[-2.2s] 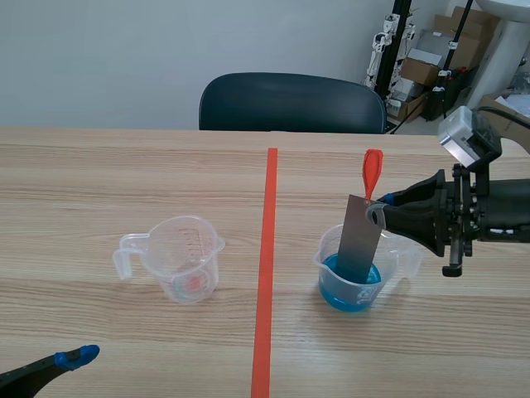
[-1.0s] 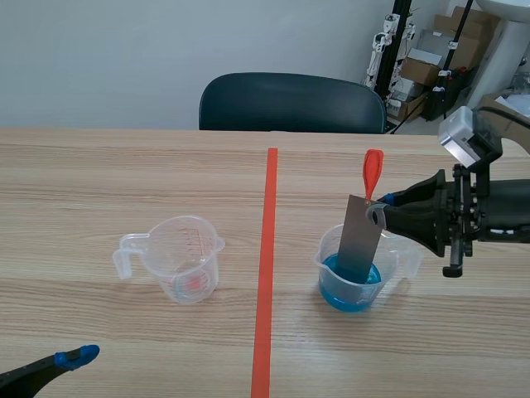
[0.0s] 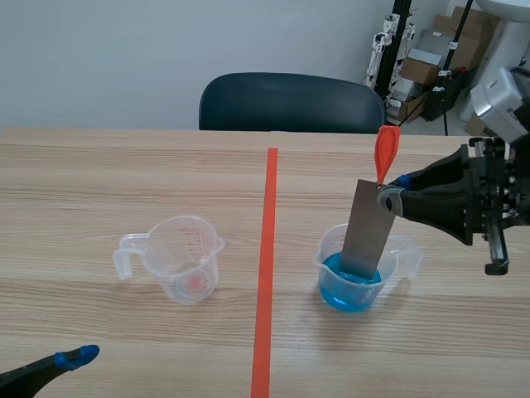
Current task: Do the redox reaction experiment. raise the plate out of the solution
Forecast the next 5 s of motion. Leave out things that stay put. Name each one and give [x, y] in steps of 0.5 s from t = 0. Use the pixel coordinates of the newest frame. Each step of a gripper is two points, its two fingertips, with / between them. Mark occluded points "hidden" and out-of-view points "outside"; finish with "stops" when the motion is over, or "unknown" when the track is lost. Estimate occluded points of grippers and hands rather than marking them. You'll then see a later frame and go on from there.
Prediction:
metal plate with orange handle: [371, 215] [375, 189] [379, 164] [379, 143] [378, 132] [378, 125] [382, 112] stops
robot's left gripper: [95, 363]/outside outside outside outside outside [7, 153]/[7, 153] [64, 176]/[64, 176] [138, 166]/[138, 166] [216, 189]/[216, 189] [246, 176]/[246, 176] [271, 193]/[271, 193]
robot's right gripper: [388, 193]/[388, 193] [399, 166]/[399, 165] [402, 146]/[402, 145] [410, 105]/[410, 104] [400, 106]/[400, 105] [403, 95]/[403, 94] [406, 82]/[407, 82] stops

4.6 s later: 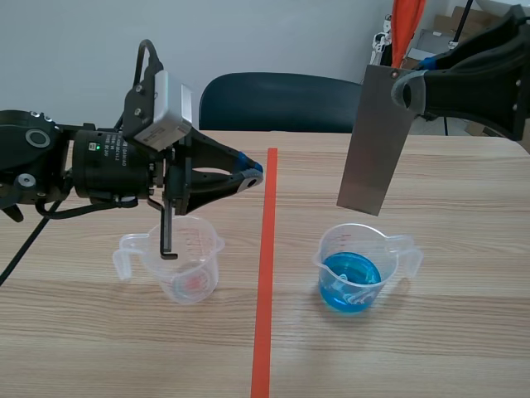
robot's left gripper: [256, 177]/[256, 177] [273, 195]/[273, 195] [259, 197]/[259, 197] [257, 202]/[257, 202] stops

